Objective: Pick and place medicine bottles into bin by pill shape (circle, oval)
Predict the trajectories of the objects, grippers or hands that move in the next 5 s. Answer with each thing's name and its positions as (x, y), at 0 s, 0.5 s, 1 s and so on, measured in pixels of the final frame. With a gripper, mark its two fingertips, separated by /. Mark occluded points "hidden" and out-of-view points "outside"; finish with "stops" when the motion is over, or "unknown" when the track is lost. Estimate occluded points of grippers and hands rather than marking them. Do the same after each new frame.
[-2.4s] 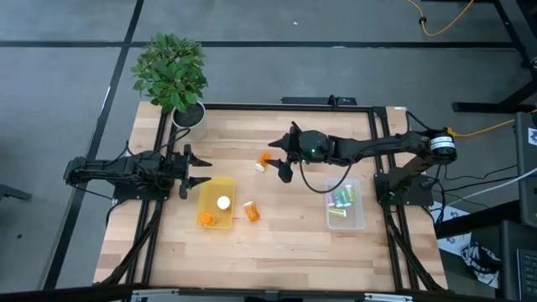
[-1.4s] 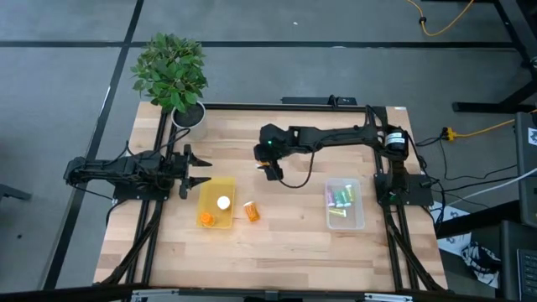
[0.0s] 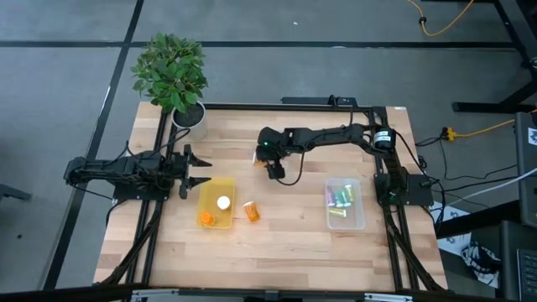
orange pill bottle with white cap: (261, 160) (260, 163) (260, 165) (260, 165) (255, 164) (235, 177) (223, 191) (214, 203) (216, 206) (218, 209) (219, 210)
robot's right gripper: (265, 167)/(263, 153) (264, 169)/(264, 155) (263, 174)/(262, 160) (258, 173)/(259, 159) (256, 168)/(258, 161) (230, 185)/(230, 176) (211, 213)/(209, 202) (210, 210)/(211, 197) (210, 213)/(212, 195) (231, 210)/(236, 193) (248, 212)/(257, 197)

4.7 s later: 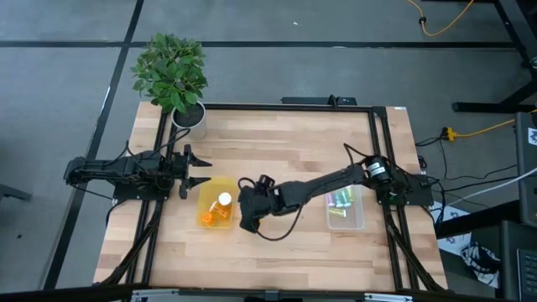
orange pill bottle with white cap: (251, 211) hidden hidden hidden hidden (227, 211) (218, 214) (221, 217) stops
robot's right gripper: (242, 210)/(249, 194) (250, 214)/(259, 200) (249, 216)/(258, 202) (249, 210)/(257, 196) (252, 204)/(256, 196) (218, 221)/(219, 208) (214, 219)/(216, 204) (223, 218)/(224, 200) (268, 222)/(268, 203) (301, 210)/(302, 191) (333, 188)/(327, 173)

